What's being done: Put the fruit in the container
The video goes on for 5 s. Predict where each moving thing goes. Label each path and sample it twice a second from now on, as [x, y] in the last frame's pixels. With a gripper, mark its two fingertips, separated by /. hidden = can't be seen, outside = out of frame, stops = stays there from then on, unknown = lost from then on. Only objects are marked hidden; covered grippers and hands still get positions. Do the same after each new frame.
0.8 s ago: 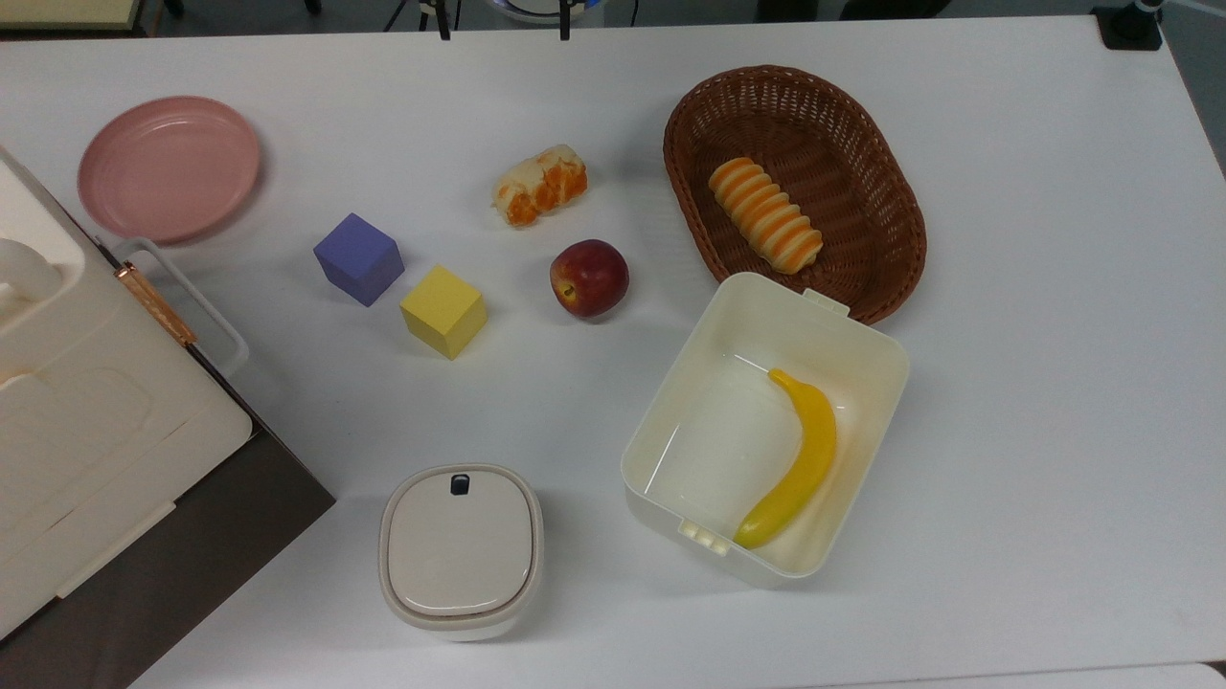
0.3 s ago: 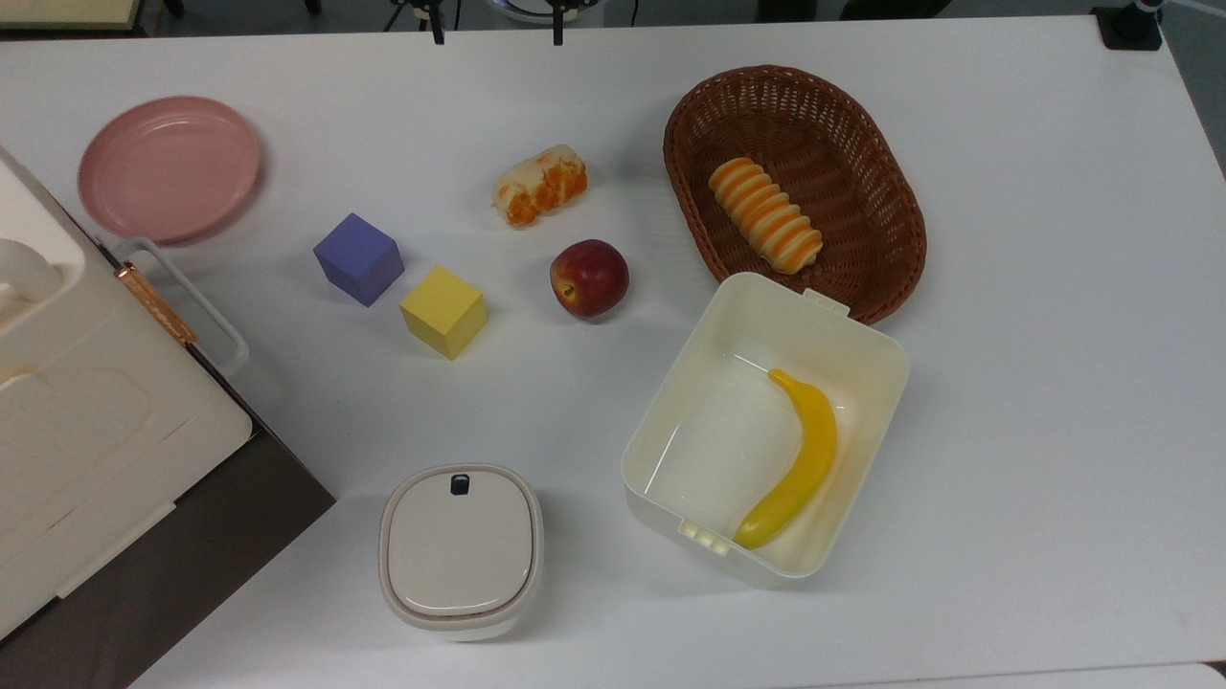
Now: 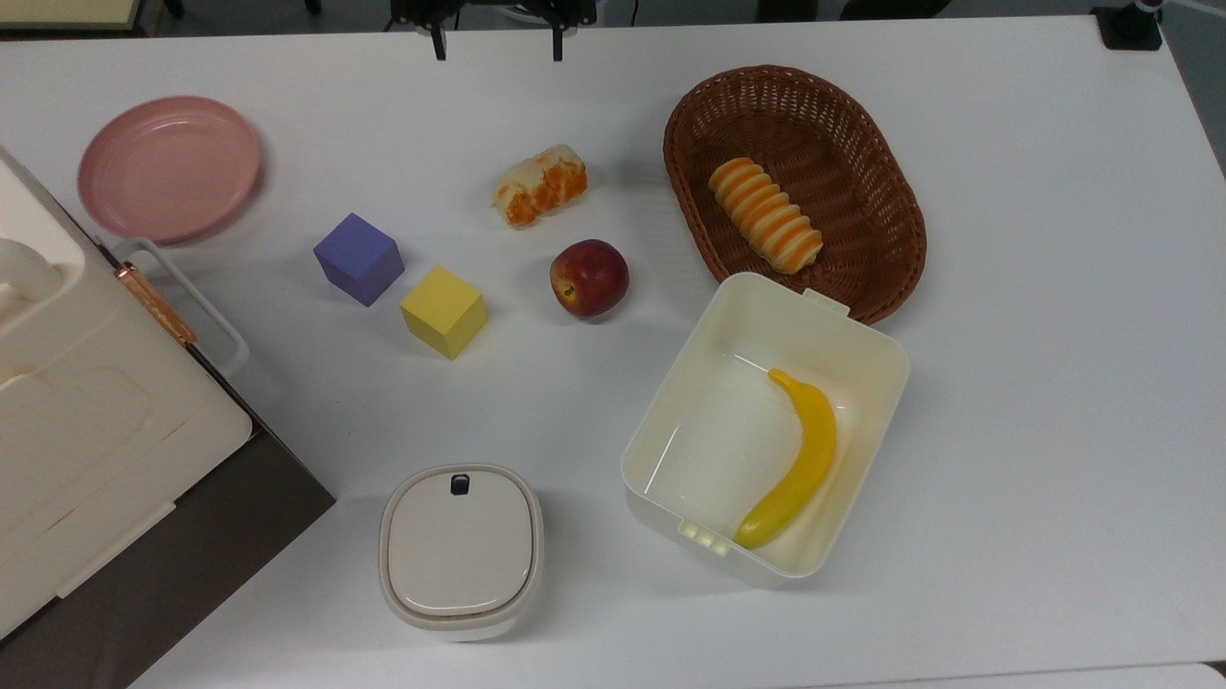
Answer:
red apple: [588, 278] [588, 278] [588, 278] [588, 278] [588, 278] [583, 280] [576, 272] [619, 284] [721, 342] [743, 390] [730, 412]
gripper: [447, 50]/[553, 51] [453, 85]/[555, 76] [475, 170]/[566, 152] [518, 214]/[600, 192] [554, 265]/[630, 240] [549, 277]/[614, 261] [532, 262]/[599, 250] [566, 279]/[644, 270] [692, 336]/[770, 324] [710, 340]/[804, 324] [628, 295]/[730, 288]

